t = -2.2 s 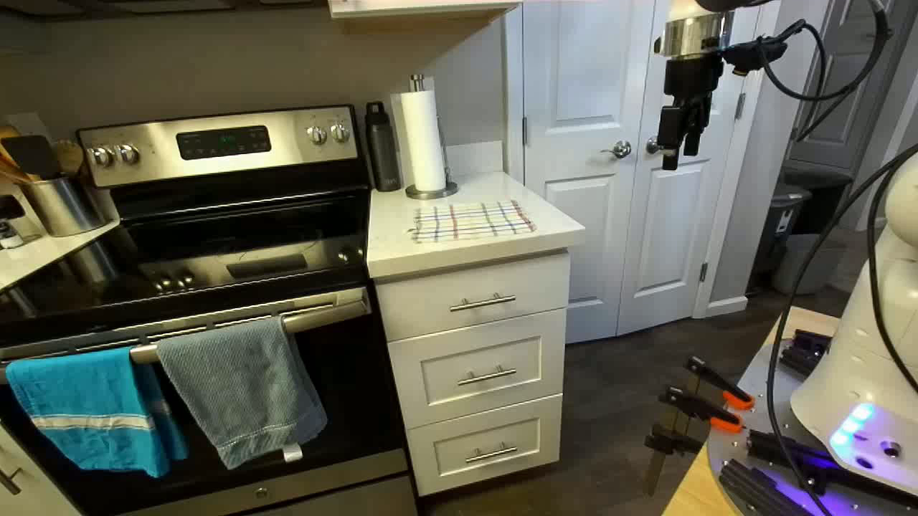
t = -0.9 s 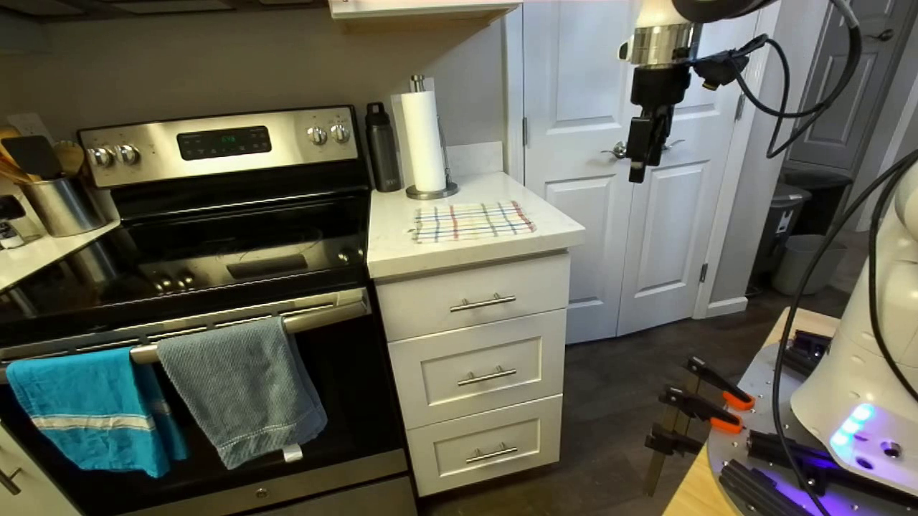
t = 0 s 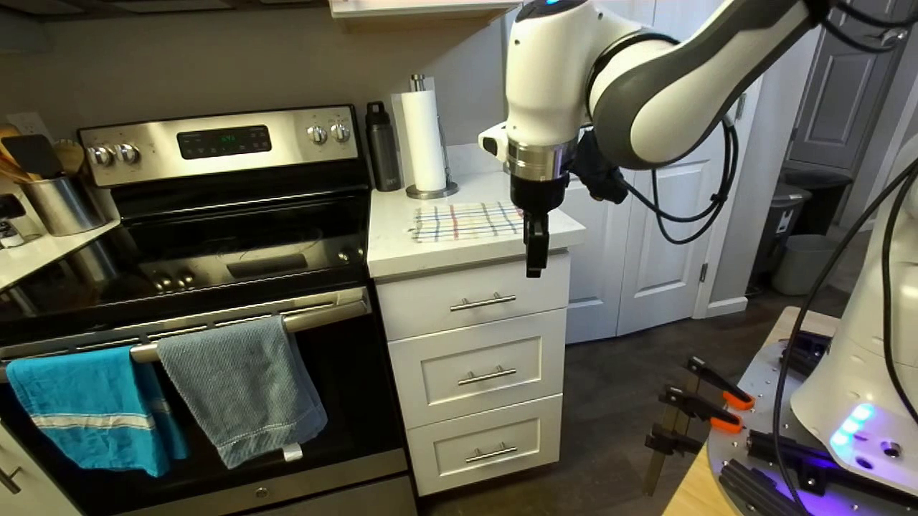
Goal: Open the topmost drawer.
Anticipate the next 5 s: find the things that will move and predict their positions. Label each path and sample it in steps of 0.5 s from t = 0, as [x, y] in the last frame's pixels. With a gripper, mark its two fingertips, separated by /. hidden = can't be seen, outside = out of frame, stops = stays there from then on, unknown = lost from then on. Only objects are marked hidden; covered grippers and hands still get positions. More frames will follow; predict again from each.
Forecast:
gripper: [531, 237]/[533, 274] [520, 245]/[523, 282] [520, 244]/[523, 281] [503, 241]/[506, 279] [475, 255]/[475, 295] [459, 281]/[458, 319] [448, 287]/[447, 324] [440, 292]/[438, 328] [443, 300]/[441, 335] stops

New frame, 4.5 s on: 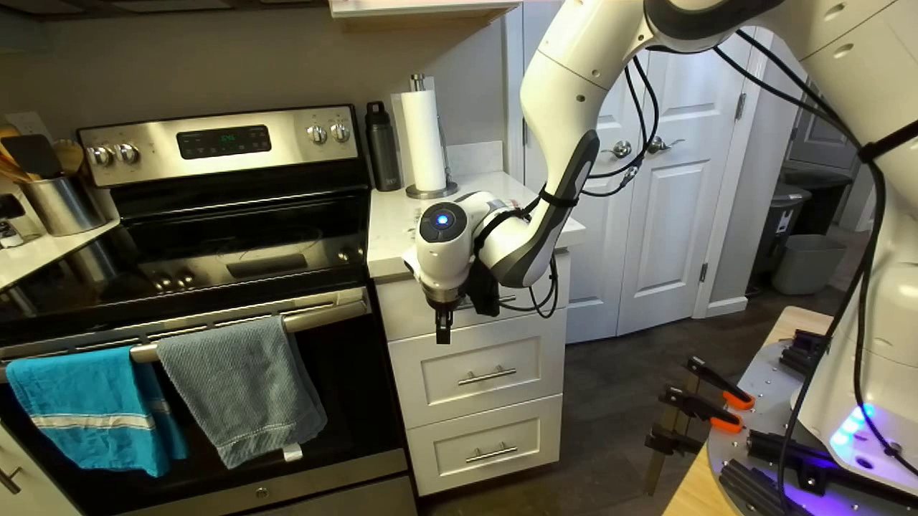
white cutlery drawer: [475, 295] [475, 295] [475, 295] [475, 295] [475, 296] [475, 298] [477, 300] [481, 308] [494, 335] [503, 349] [500, 343]
gripper: [446, 302]/[444, 337] [445, 306]/[444, 342] [446, 309]/[444, 345] [457, 307]/[453, 342] [459, 307]/[456, 342] [459, 311]/[463, 346] [461, 315]/[468, 350] [461, 319]/[470, 355] [458, 413]/[480, 457] [428, 455]/[453, 505] [409, 432]/[431, 476]

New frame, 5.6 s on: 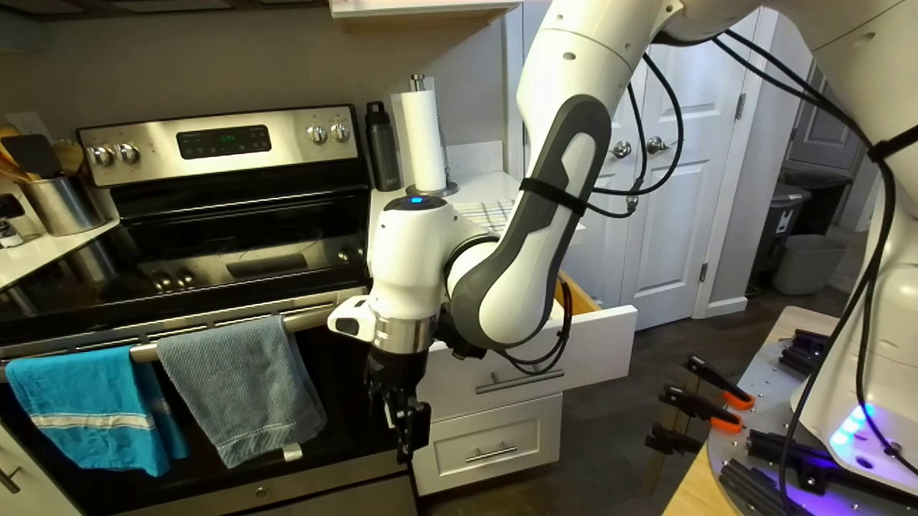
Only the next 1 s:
gripper: [378, 416]/[403, 458] [372, 367]/[394, 410] [375, 342]/[394, 385]

